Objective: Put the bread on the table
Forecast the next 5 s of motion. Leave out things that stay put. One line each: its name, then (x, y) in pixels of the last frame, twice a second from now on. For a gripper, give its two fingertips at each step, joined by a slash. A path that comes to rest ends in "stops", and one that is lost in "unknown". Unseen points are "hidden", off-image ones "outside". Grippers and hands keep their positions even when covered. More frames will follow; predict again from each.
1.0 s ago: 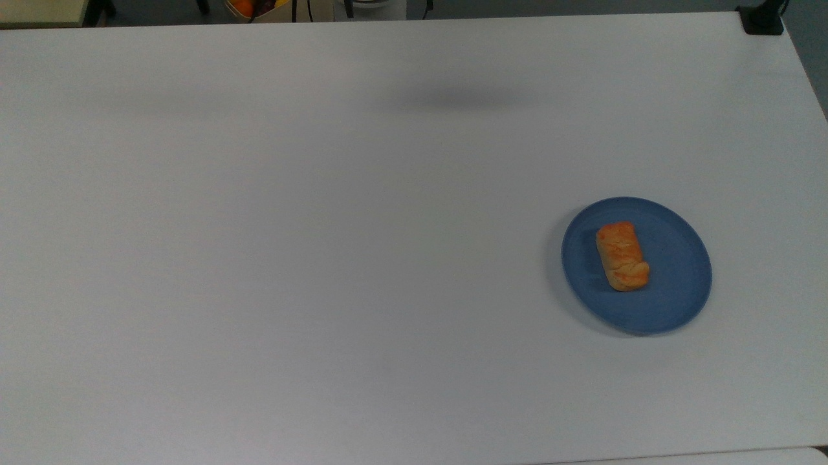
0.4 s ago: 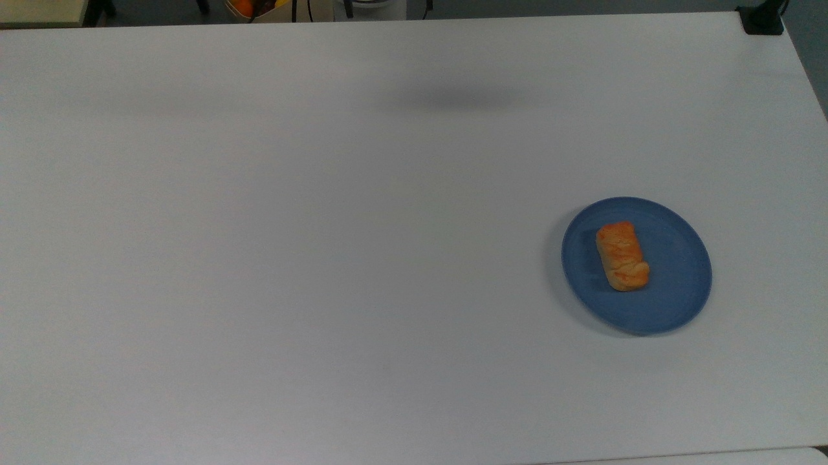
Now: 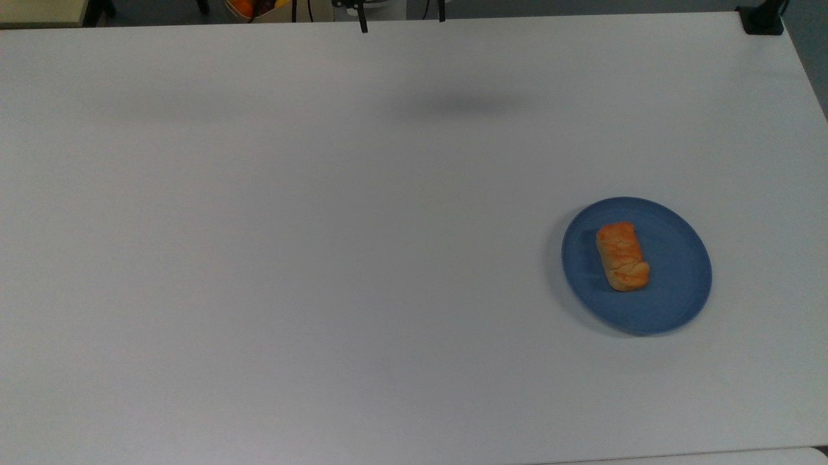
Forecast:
golden bread roll: (622, 256) (622, 256) (622, 256) (622, 256) (622, 256) (622, 256) (623, 256) (629, 257) (638, 240) (554, 200) (438, 150)
gripper: (371, 31)/(441, 21) (426, 71)/(491, 59) (515, 146)/(580, 137) (574, 214)/(637, 204) (594, 240)/(652, 228) (593, 251)/(648, 242) (601, 255)/(652, 245) (611, 259)/(640, 253) (623, 245)/(656, 239) (535, 200)/(574, 202) (423, 151)/(464, 154)

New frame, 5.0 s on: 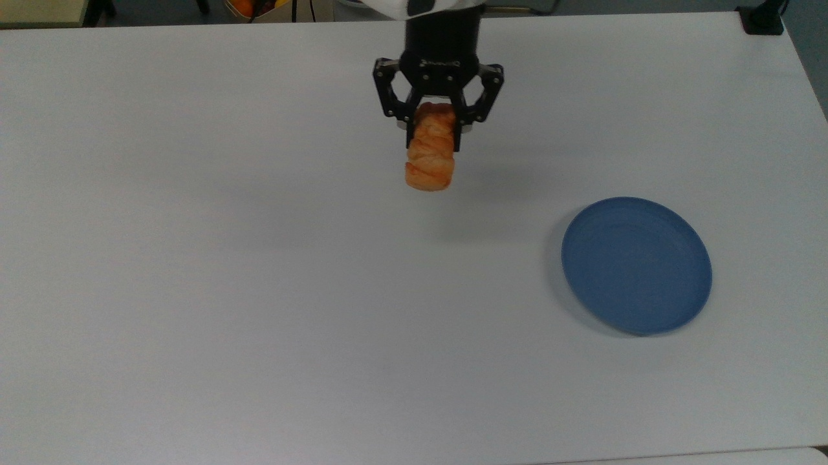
golden bread roll: (431, 147) (289, 95) (185, 71) (117, 73) (105, 107) (115, 126) stops
gripper: (416, 148)/(457, 150) (265, 94)/(306, 87) (168, 73)/(205, 63) (91, 71)/(127, 67) (84, 103)/(120, 101) (95, 126)/(141, 122) (102, 97)/(162, 90) outside outside (341, 18)/(414, 12) (296, 33)/(369, 25)

